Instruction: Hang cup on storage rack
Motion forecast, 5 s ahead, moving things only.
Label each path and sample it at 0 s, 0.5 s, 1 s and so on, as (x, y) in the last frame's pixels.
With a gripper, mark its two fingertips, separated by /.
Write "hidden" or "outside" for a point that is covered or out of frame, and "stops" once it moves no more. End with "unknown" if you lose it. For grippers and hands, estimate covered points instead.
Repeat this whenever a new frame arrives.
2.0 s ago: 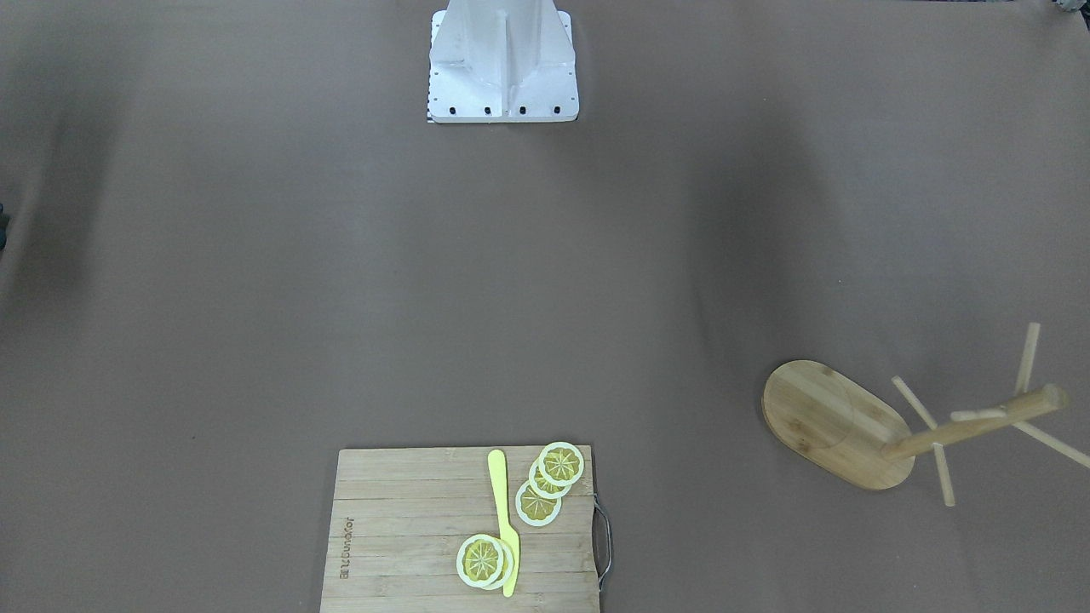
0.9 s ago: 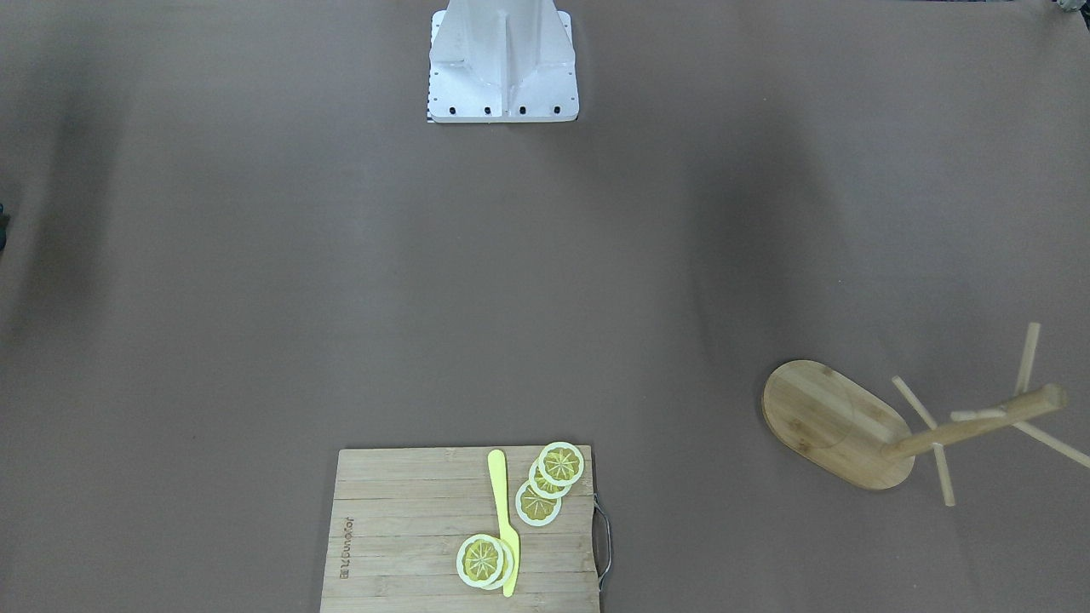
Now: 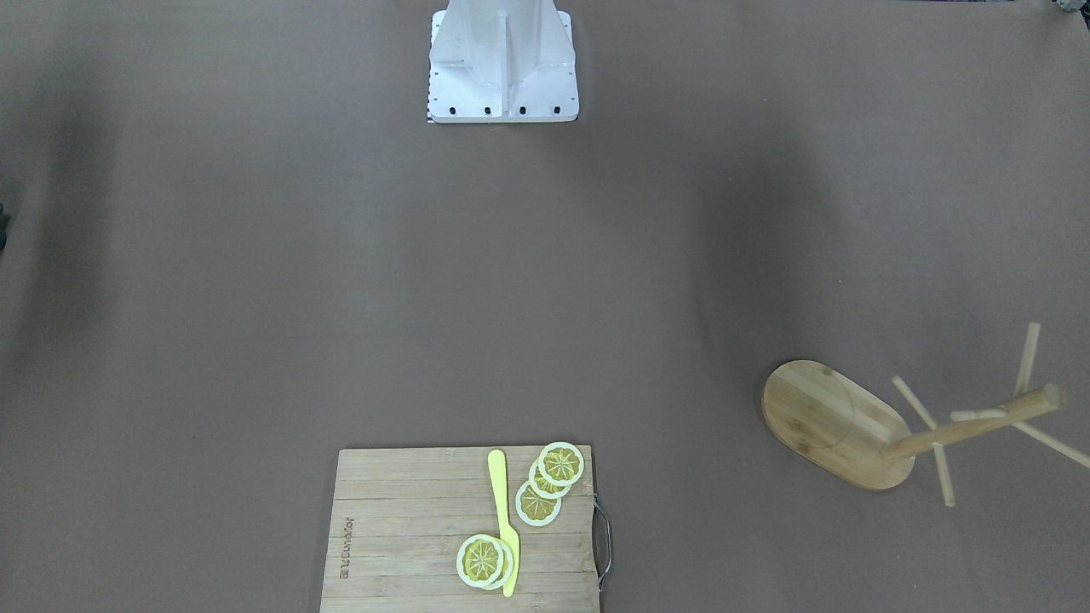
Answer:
blue mug: (0, 226) (0, 226) hidden hidden hidden hidden hidden hidden hidden (11, 278) (61, 330)

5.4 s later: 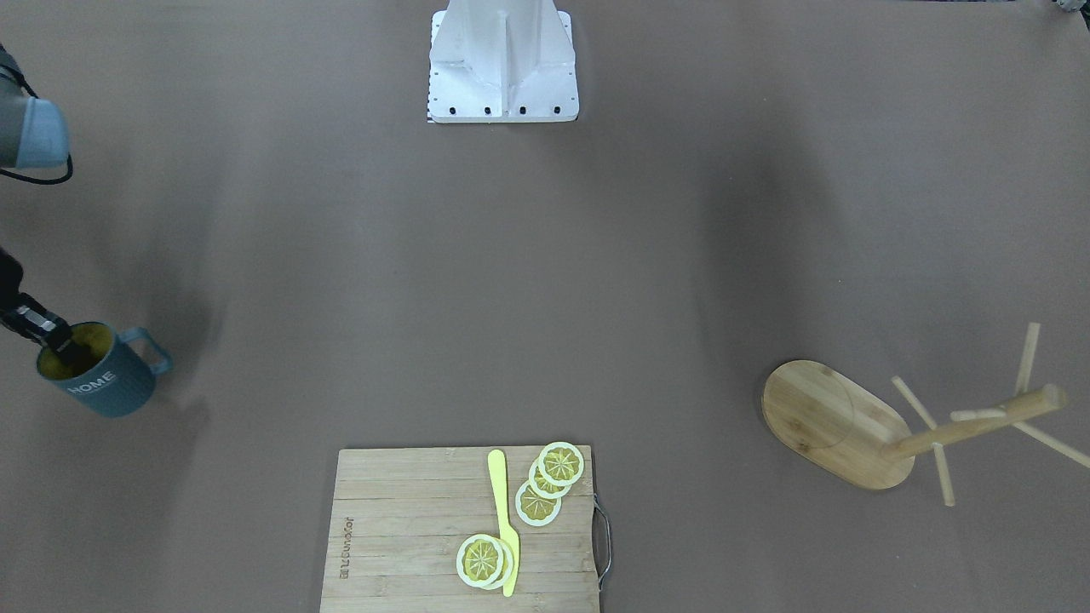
blue mug: (100, 370) (279, 335) (389, 312) (477, 293) (511, 281) stops
robot's left gripper: outside outside outside outside outside outside outside outside outside (1021, 229)/(958, 186) (857, 262)/(799, 220)
robot's right gripper: (72, 352)/(69, 351) (254, 318)/(251, 316) (388, 271)/(386, 269) (467, 268)/(466, 266) (501, 255)/(500, 252) (507, 250)/(505, 246) (513, 260)/(493, 224) (463, 263)/(422, 222) (303, 300)/(241, 268) (113, 318)/(33, 300) outside

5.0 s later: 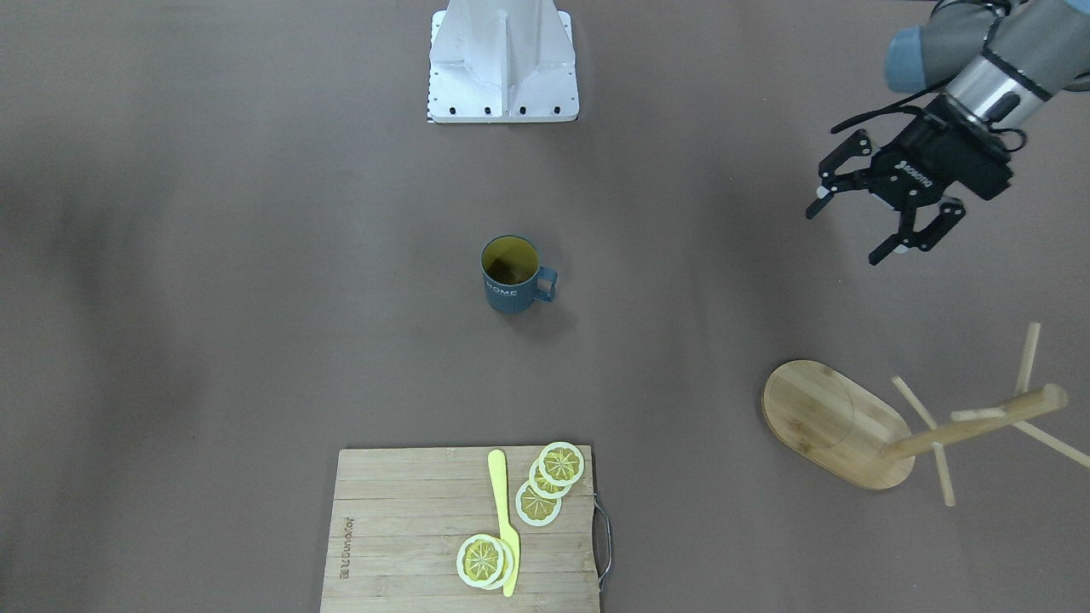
robot's left gripper: (869, 260)/(811, 218) (741, 289)/(688, 249) (673, 320)/(624, 281) (619, 313)/(578, 274) (585, 297)/(553, 265) (570, 303)/(542, 276) (559, 308)/(540, 290) (554, 309)/(539, 295) (548, 304)/(543, 300) stops

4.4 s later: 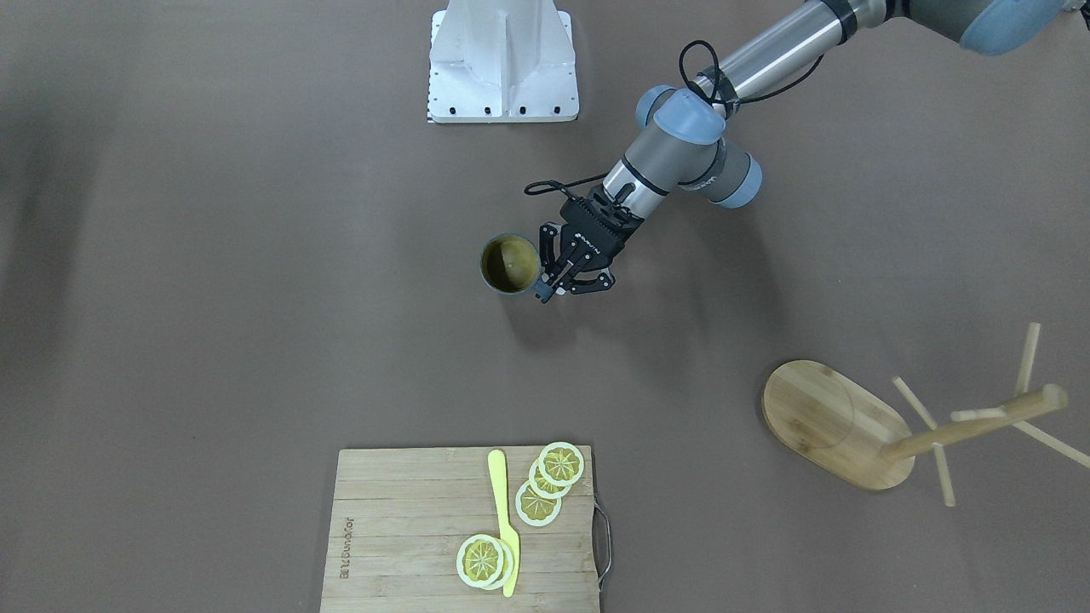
blue mug: (514, 266) (518, 267) (521, 268) (562, 288) (649, 329) (737, 370) (804, 390) (868, 407) (909, 417) (935, 423) (962, 428)
robot's left gripper: (543, 300)/(540, 297) (542, 299)/(540, 296) (535, 292)/(532, 291) (539, 289)/(538, 288) (577, 311)/(578, 310) (664, 359)/(667, 360) (750, 401)/(755, 403) (803, 402)/(807, 403) (843, 405)/(849, 407) (880, 416)/(886, 418) (889, 418)/(894, 420)

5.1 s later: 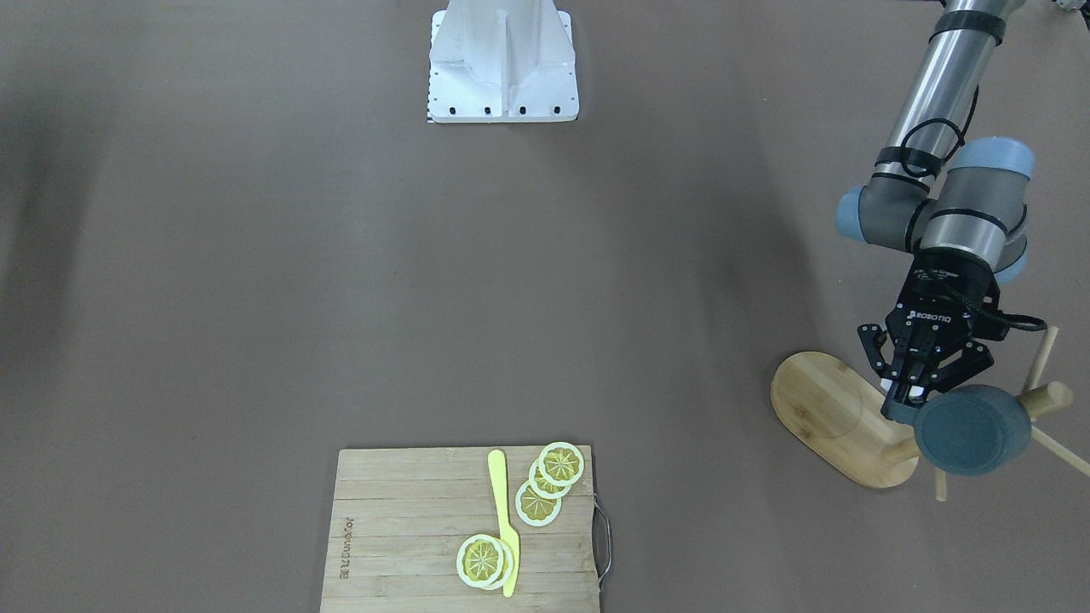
robot's left gripper: (889, 418)/(895, 420) (888, 418)/(893, 419) (884, 417)/(892, 419) (861, 405)/(919, 420) (851, 388)/(933, 406) (853, 361)/(935, 378) (856, 320)/(941, 332) (865, 255)/(949, 250) (868, 232)/(931, 200) (879, 228)/(913, 173) (888, 229)/(880, 167)

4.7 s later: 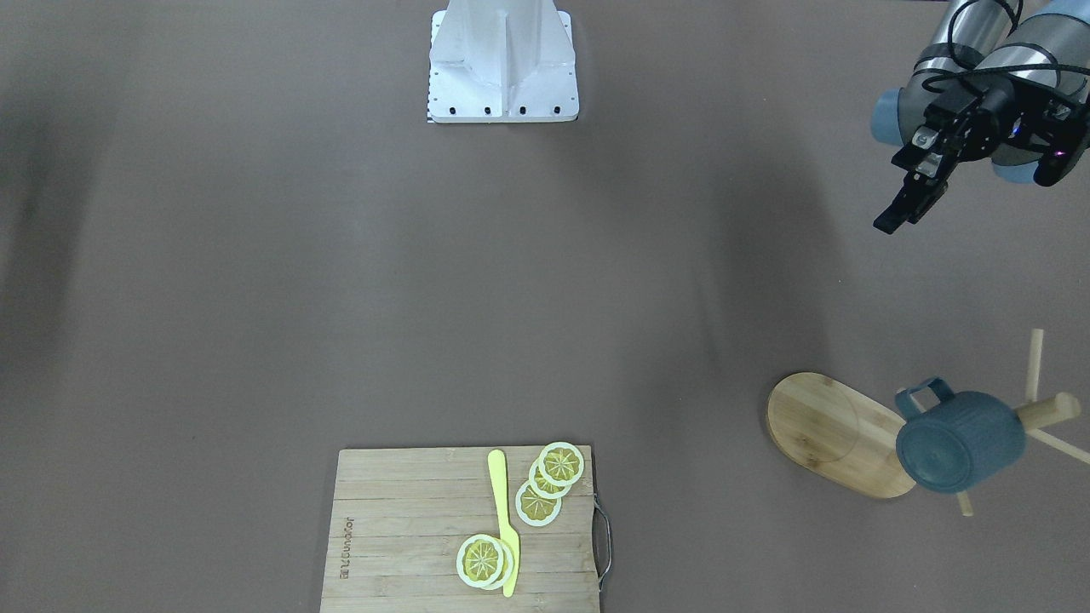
robot's left gripper: (883, 227)/(901, 168) (893, 231)/(874, 170) (922, 237)/(879, 179) (1032, 237)/(960, 189) outside/(1063, 223) outside outside outside outside outside outside

